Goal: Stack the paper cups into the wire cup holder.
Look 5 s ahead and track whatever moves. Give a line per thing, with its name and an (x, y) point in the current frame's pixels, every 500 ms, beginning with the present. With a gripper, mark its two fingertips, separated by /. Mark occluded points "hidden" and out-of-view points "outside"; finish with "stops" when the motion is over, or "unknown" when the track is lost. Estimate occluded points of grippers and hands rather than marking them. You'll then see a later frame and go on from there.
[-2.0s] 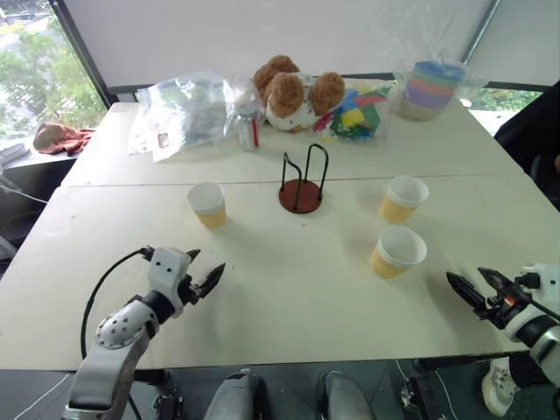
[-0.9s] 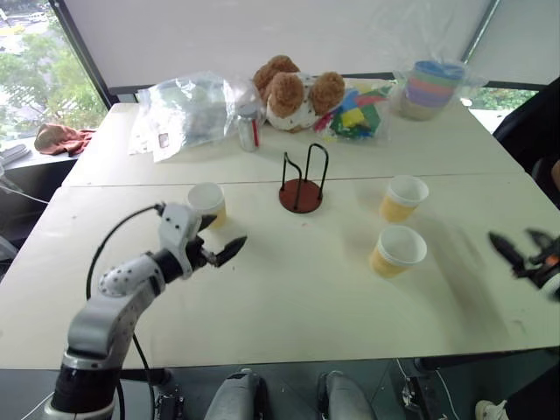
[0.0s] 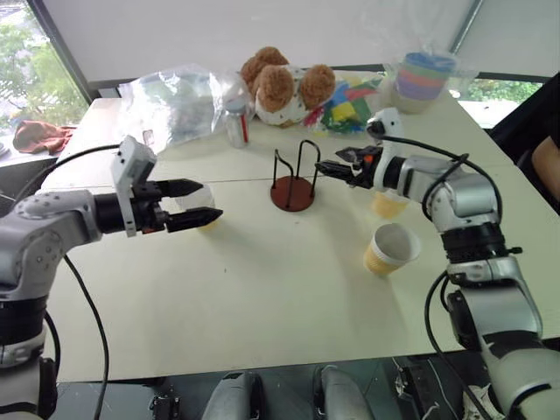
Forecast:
wire cup holder with brown base: (294, 181) (293, 178) (285, 203) (290, 232) stops
yellow and white paper cup: (391, 250) (391, 250) (391, 250) hidden (391, 250) (391, 250) (391, 250) (349, 141) (310, 183) (296, 223) (296, 223)
left gripper: (223, 212)/(204, 186) (222, 213)/(201, 186) (220, 210)/(201, 185) (221, 212)/(202, 186) (228, 206)/(212, 180) (248, 254)/(244, 215) (253, 258)/(247, 219) (232, 234)/(224, 198) (231, 243)/(221, 208) (235, 241)/(224, 207) (237, 237)/(228, 201)
right gripper: (315, 165)/(335, 153) (306, 163)/(313, 158) (296, 186)/(301, 182) (297, 214)/(303, 211) (312, 237)/(339, 214) (383, 274)/(396, 237) (384, 261)/(393, 248) (348, 158)/(358, 144) (313, 195)/(318, 182) (315, 224)/(297, 183) (344, 216)/(336, 187)

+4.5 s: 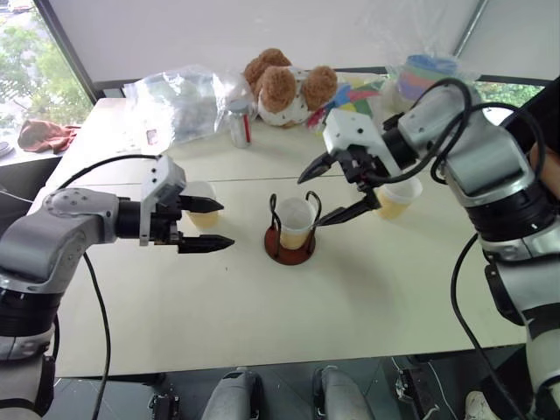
yellow and white paper cup: (397, 195) (397, 195) (397, 195) (384, 184) (341, 190) (307, 195) (300, 217) stops
yellow and white paper cup: (200, 205) (200, 205) (200, 205) (197, 207) (201, 204) (204, 202) (204, 202) (207, 202) (204, 202) (225, 170) (267, 136)
left gripper: (235, 241)/(224, 207) (237, 237)/(228, 201) (240, 232)/(231, 195) (236, 235)/(228, 198) (230, 238)/(221, 202) (227, 240)/(217, 206) (228, 235)/(218, 200) (193, 210)/(182, 171) (209, 221)/(206, 186) (232, 184)/(221, 170) (272, 144)/(259, 122)
right gripper: (315, 224)/(297, 183) (344, 216)/(336, 187) (374, 209)/(375, 192) (381, 194)/(387, 185) (341, 202)/(347, 190) (310, 209)/(315, 196) (311, 205)/(301, 171) (318, 172)/(326, 140) (332, 222)/(345, 192) (351, 225)/(367, 197) (377, 227)/(396, 201)

